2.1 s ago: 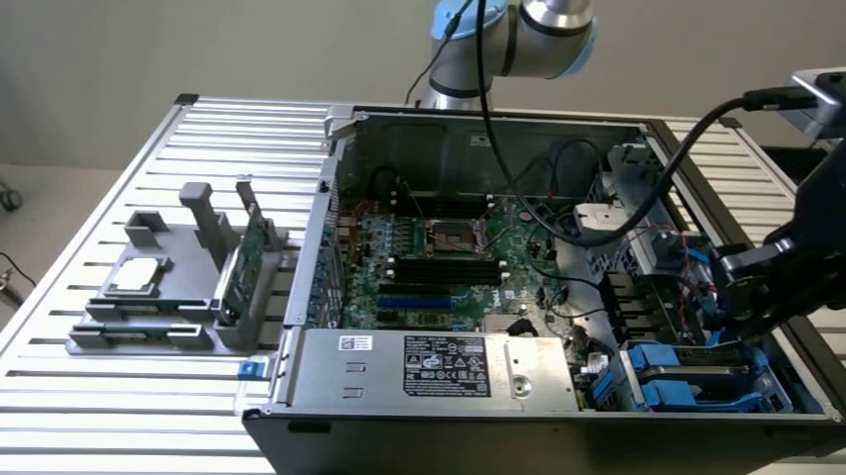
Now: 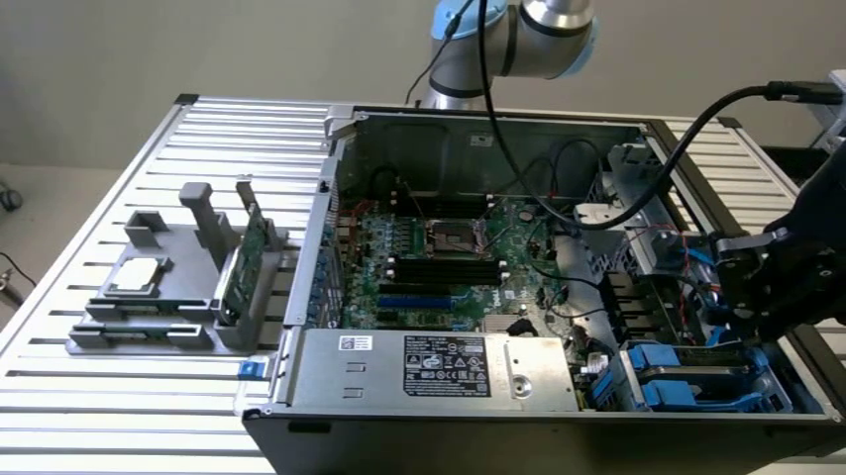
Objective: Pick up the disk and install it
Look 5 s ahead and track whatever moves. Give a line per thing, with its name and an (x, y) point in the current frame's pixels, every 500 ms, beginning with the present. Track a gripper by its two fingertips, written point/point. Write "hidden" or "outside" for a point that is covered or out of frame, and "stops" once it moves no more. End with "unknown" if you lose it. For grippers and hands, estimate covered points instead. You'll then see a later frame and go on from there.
gripper: (759, 340)/(734, 336) (761, 343)/(736, 337) (764, 346)/(738, 338) (766, 349)/(739, 340) (767, 353)/(741, 342) (768, 356)/(742, 344) (769, 360)/(743, 346) (770, 363)/(745, 348) (767, 364)/(744, 347) (762, 360)/(740, 342) (759, 358)/(738, 340)

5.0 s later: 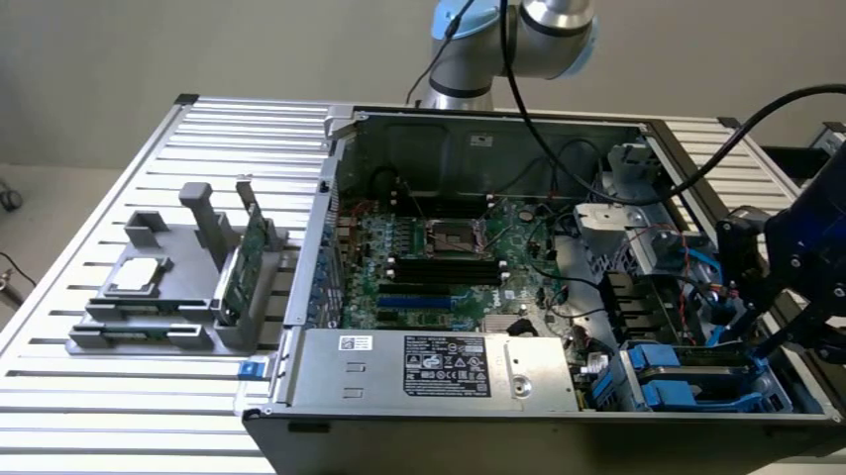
gripper: (759, 358)/(738, 340) (756, 361)/(737, 342) (755, 364)/(736, 345) (753, 363)/(736, 344) (751, 362)/(735, 342) (750, 365)/(734, 345) (747, 364)/(733, 344) (746, 367)/(731, 346) (742, 363)/(728, 343) (734, 355)/(728, 345) (733, 352)/(728, 345)

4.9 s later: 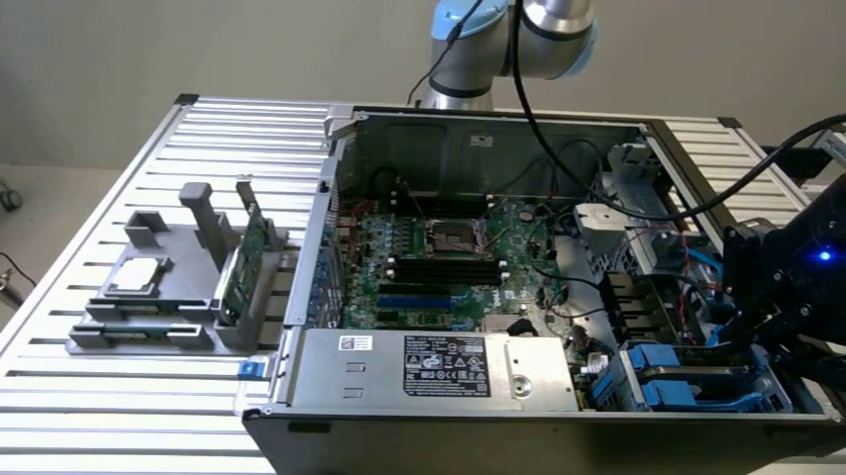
gripper: (733, 353)/(728, 345) (738, 347)/(733, 340) (732, 346)/(727, 339) (720, 348)/(715, 340) (719, 349)/(714, 341) (718, 348)/(714, 340) (712, 349)/(708, 341) stops

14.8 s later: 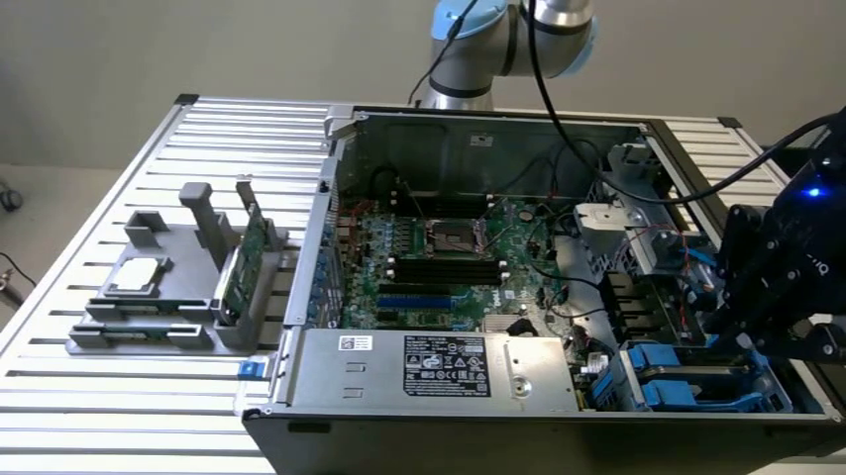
gripper: (722, 356)/(714, 339) (713, 354)/(706, 338) (704, 352)/(696, 336) (703, 352)/(696, 336) (703, 352)/(696, 336) (704, 351)/(697, 335) (706, 348)/(698, 331) (714, 340)/(706, 323) (710, 331)/(702, 315) (717, 321)/(709, 304) (715, 323)/(707, 307)

